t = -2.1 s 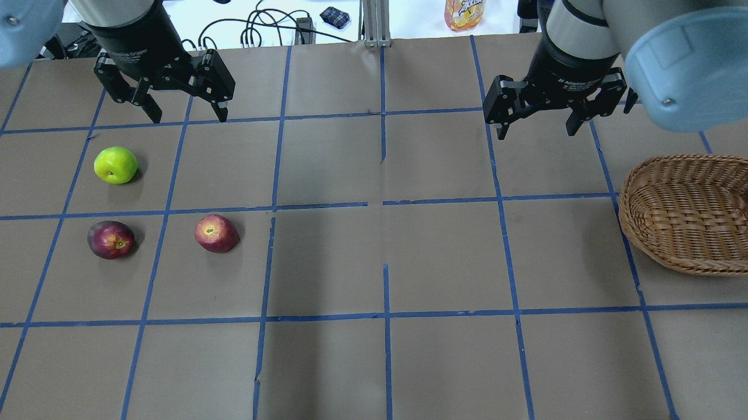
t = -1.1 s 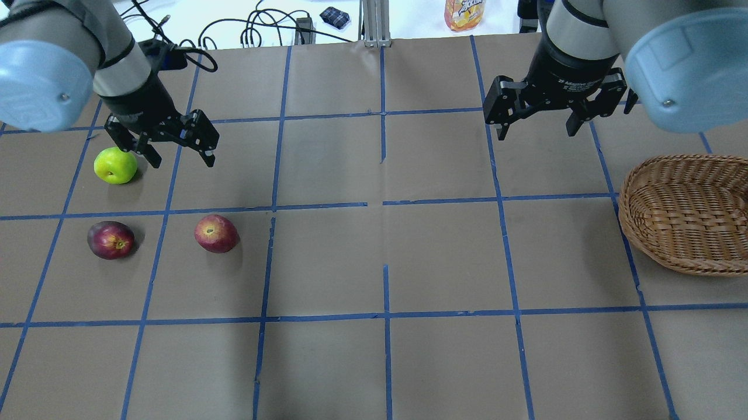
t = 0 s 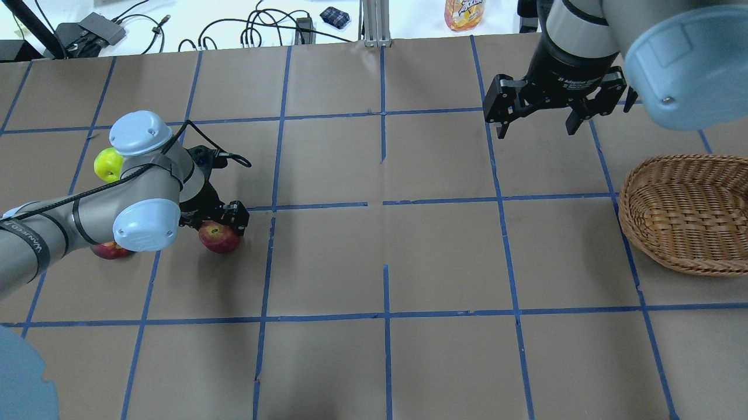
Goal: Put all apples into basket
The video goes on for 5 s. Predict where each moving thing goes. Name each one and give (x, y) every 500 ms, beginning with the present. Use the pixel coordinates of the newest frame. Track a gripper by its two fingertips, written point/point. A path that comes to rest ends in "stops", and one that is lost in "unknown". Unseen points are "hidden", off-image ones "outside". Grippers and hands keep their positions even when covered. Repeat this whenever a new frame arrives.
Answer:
red apple: (219, 234) (245, 199) (337, 184) (370, 197) (370, 196) (370, 196) (370, 196) (370, 196) (370, 196) (446, 181) (522, 166)
dark purple-red apple: (112, 239) (112, 239) (112, 239) hidden hidden (112, 239) (112, 240) (113, 242) (112, 241) (179, 214) (246, 187)
robot's left gripper: (206, 231)/(242, 231) (225, 201)/(257, 199) (322, 184)/(354, 179) (353, 195)/(389, 188) (305, 167)/(345, 156) (142, 163)/(183, 158) (95, 207)/(134, 205) (98, 233)/(136, 232) (101, 239)/(136, 240) (138, 188)/(169, 191) (216, 166)/(248, 166)
robot's right gripper: (501, 133)/(565, 130) (501, 133)/(565, 130) (501, 133)/(565, 130) (501, 133)/(565, 130) (501, 134)/(565, 131) (469, 133)/(529, 135) (373, 153)/(419, 158) (357, 176)/(398, 181) (349, 185)/(389, 189) (355, 187)/(389, 191) (426, 139)/(461, 144)

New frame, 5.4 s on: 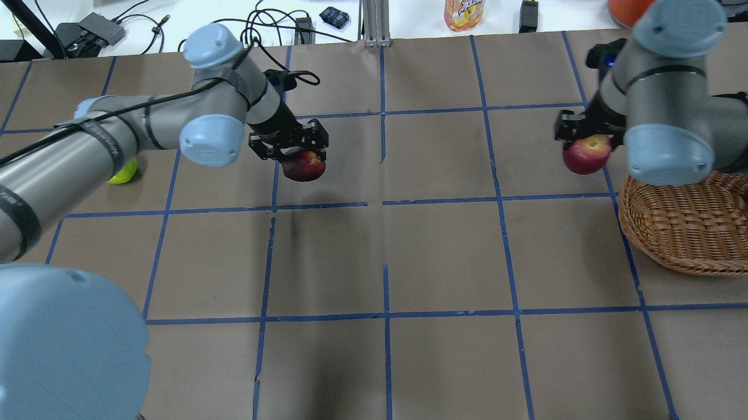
red apple: (587, 153) (693, 178) (740, 196) (741, 205) stops
dark purple-red apple: (303, 163) (358, 182) (383, 191) (383, 191) (383, 191) (383, 191) (383, 191) (382, 192) (383, 188) (444, 163) (582, 143)
robot's left gripper: (290, 164)/(325, 158) (357, 184)/(391, 174) (349, 175)/(387, 162) (232, 121)/(273, 108) (116, 117)/(155, 117) (93, 138)/(129, 142) (101, 155)/(135, 158) (102, 168)/(135, 169) (99, 168)/(132, 169) (96, 166)/(129, 167) (94, 167)/(127, 169)
robot's right gripper: (568, 146)/(608, 148) (702, 170)/(742, 168) (746, 200)/outside (744, 203)/outside (628, 162)/(674, 159) (469, 147)/(512, 149) (379, 176)/(421, 171) (362, 191)/(402, 184) (362, 198)/(401, 190) (399, 163)/(438, 158) (562, 137)/(607, 140)

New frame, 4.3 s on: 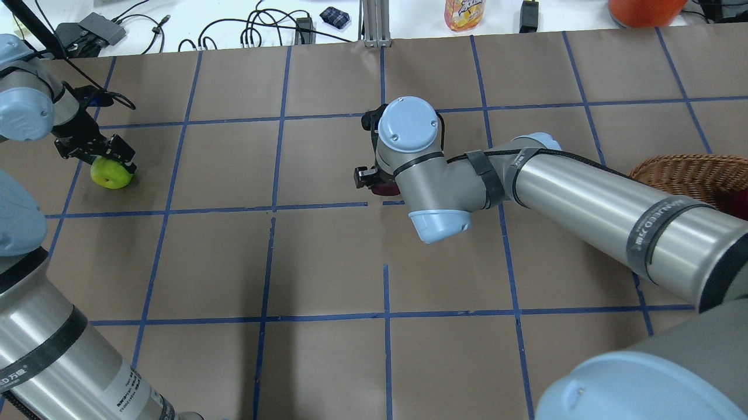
dark purple-red apple: (388, 178) (520, 143) (669, 155) (717, 189) (719, 204) (721, 197) hidden hidden hidden (721, 197) (721, 197)
green apple: (111, 170) (107, 172) (107, 172) (132, 155) (224, 149) (339, 165) (363, 176) (380, 180) (392, 177) stops
robot's left gripper: (100, 169)/(133, 170) (91, 163)/(125, 165) (97, 170)/(129, 172) (106, 151)/(137, 153) (212, 150)/(246, 147) (327, 168)/(365, 159) (353, 182)/(389, 173) (332, 164)/(372, 152) (245, 127)/(293, 116) (155, 125)/(214, 127) (145, 130)/(206, 130)
robot's right gripper: (372, 185)/(409, 178) (485, 139)/(528, 141) (654, 150)/(701, 149) (706, 190)/outside (709, 189)/outside (640, 153)/(691, 151) (529, 147)/(578, 153) (448, 149)/(494, 159) (389, 145)/(433, 152) (373, 158)/(415, 160) (372, 173)/(412, 171)

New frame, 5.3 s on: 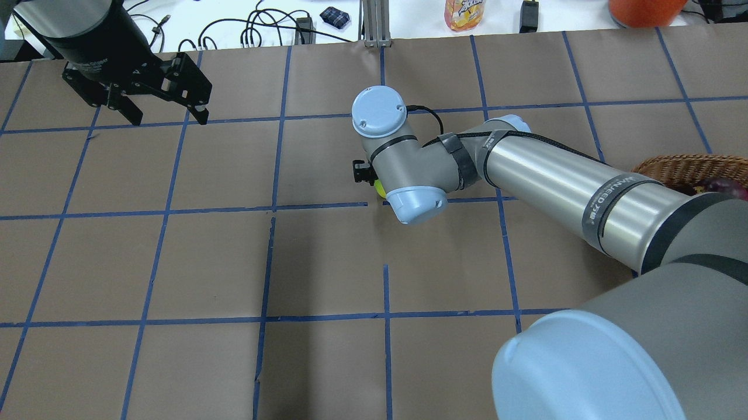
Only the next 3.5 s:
green apple: (393, 182) (409, 163) (499, 175) (601, 192) (675, 204) stops
robot's right gripper: (374, 181)/(413, 177) (385, 166)/(424, 162) (520, 137)/(566, 138) (648, 173)/(694, 171) (666, 190)/(713, 187) (693, 146)/(747, 143) (702, 104)/outside (565, 94)/(631, 96)

